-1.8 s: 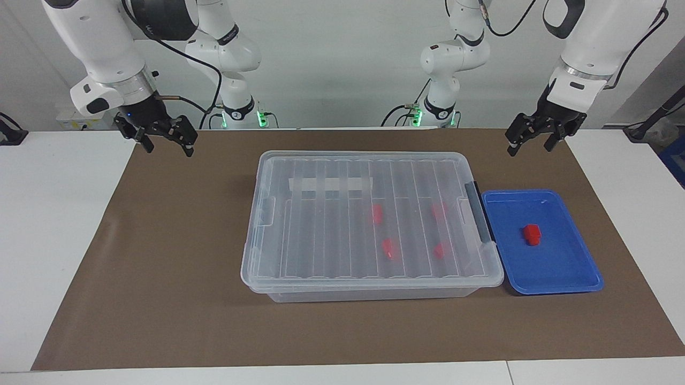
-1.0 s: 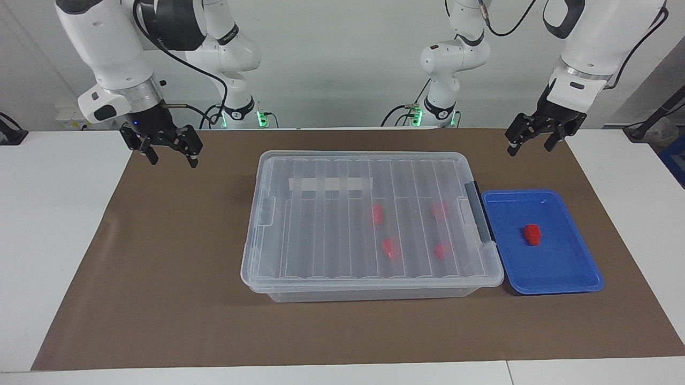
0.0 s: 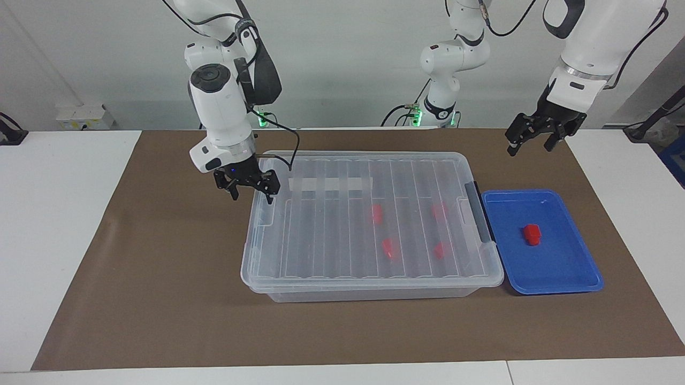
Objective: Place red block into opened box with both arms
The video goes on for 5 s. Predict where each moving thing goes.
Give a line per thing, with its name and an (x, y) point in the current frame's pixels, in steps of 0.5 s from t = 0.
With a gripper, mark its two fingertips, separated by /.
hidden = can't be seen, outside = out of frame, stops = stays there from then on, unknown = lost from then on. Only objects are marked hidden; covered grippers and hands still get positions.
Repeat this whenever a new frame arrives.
clear plastic lid: (368, 217) (367, 217) (341, 217) (317, 217) (296, 217) (283, 217) (277, 217) stops
robot's right gripper: (237, 198)/(269, 202) (226, 198)/(259, 202) (199, 199)/(233, 201) (177, 202)/(212, 201) (152, 203)/(188, 200) (138, 202)/(175, 198) (136, 201)/(173, 198) (151, 188)/(188, 189) (154, 166)/(192, 169) (146, 151)/(186, 155) (147, 144)/(186, 148)

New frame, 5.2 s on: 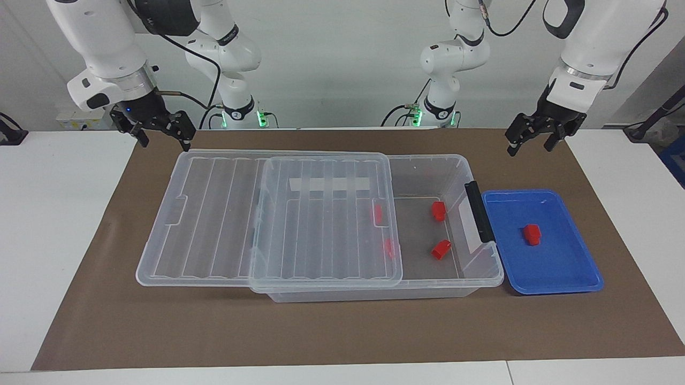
red block: (532, 234) (532, 234) (532, 234) (532, 234) (532, 234) (532, 234) (532, 234) (532, 234) (530, 235) (529, 233) (532, 208)
robot's left gripper: (514, 153)/(548, 148) (520, 151)/(553, 145) (547, 170)/(578, 161) (535, 209)/(565, 204) (519, 227)/(549, 224) (511, 230)/(540, 228) (515, 231)/(545, 230) (522, 228)/(550, 227) (516, 232)/(536, 232) (522, 231)/(533, 231) (528, 202)/(539, 200)

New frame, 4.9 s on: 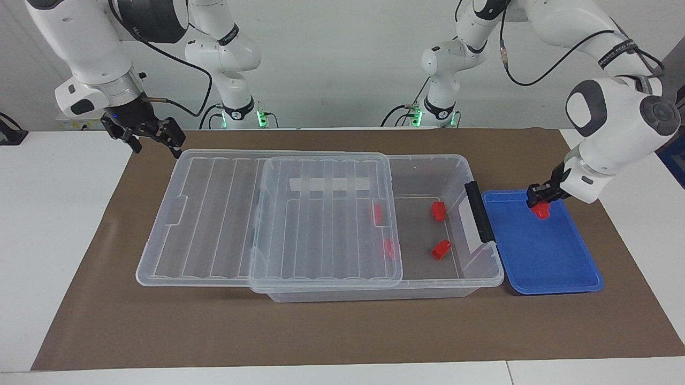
clear plastic lid: (277, 217) (277, 217) (277, 217) (277, 217) (277, 217) (277, 217) (277, 217) (277, 217) (277, 217) (277, 217) (294, 217)
red block: (541, 210) (463, 200) (431, 220) (424, 229) stops
robot's left gripper: (532, 206)/(543, 205) (451, 198)/(461, 193) (420, 225)/(429, 220) (413, 230)/(422, 226) (413, 231)/(422, 227) (409, 233)/(427, 224) (420, 227)/(444, 212) (461, 186)/(492, 172) (537, 146)/(574, 138) (530, 145)/(568, 139) (536, 132)/(574, 128)
robot's right gripper: (140, 150)/(177, 155) (140, 150)/(177, 155) (140, 150)/(177, 155) (140, 150)/(177, 155) (140, 150)/(177, 155) (140, 150)/(177, 155) (142, 154)/(176, 158) (143, 189)/(147, 189) (140, 210)/(140, 210) (146, 213)/(146, 213) (168, 214)/(168, 214)

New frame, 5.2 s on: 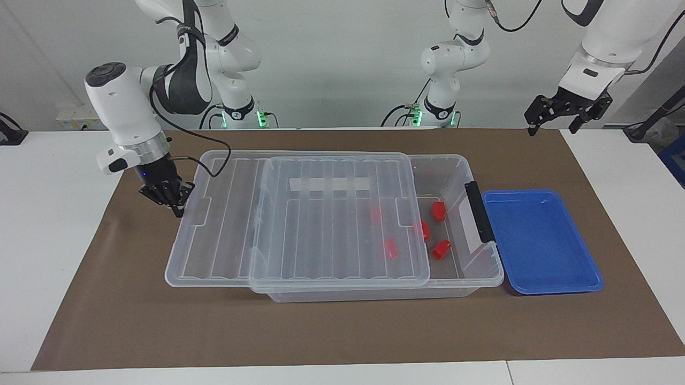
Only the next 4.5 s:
clear plastic lid: (302, 217) (328, 217) (353, 217) (362, 217) stops
robot's left gripper: (534, 132)/(572, 129) (519, 136)/(559, 135) (493, 137)/(534, 139) (493, 137)/(534, 140) (497, 138)/(537, 140) (502, 138)/(543, 140) stops
robot's right gripper: (181, 215)/(181, 215) (216, 212)/(217, 212) (237, 209)/(238, 209) (245, 208)/(245, 208) (245, 208)/(245, 208) (248, 207)/(249, 207) (238, 205)/(239, 205) (186, 190)/(208, 190) (128, 153)/(164, 159) (120, 148)/(159, 154)

